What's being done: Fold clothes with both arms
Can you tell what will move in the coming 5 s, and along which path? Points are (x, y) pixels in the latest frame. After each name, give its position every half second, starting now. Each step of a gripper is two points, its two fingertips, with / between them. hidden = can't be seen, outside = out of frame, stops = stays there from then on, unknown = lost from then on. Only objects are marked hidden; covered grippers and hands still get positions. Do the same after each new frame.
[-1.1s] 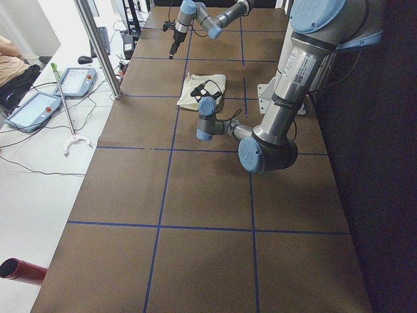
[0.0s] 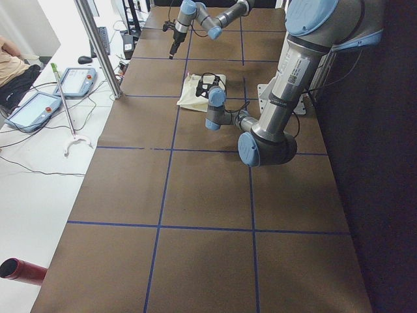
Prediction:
robot's left gripper: (211, 96)/(215, 81) (212, 103)/(216, 88) (215, 107)/(218, 92) (214, 103)/(218, 89) (203, 94)/(205, 79) (185, 91)/(189, 76) (161, 113)/(172, 100) (156, 163)/(165, 147) (159, 210)/(168, 189) (172, 226)/(178, 203) (173, 227)/(179, 204)
robot's right gripper: (171, 59)/(174, 53) (171, 59)/(174, 53) (171, 59)/(174, 53) (171, 58)/(174, 52) (169, 49)/(172, 43) (173, 24)/(174, 17) (185, 4)/outside (203, 3)/outside (208, 3)/outside stops

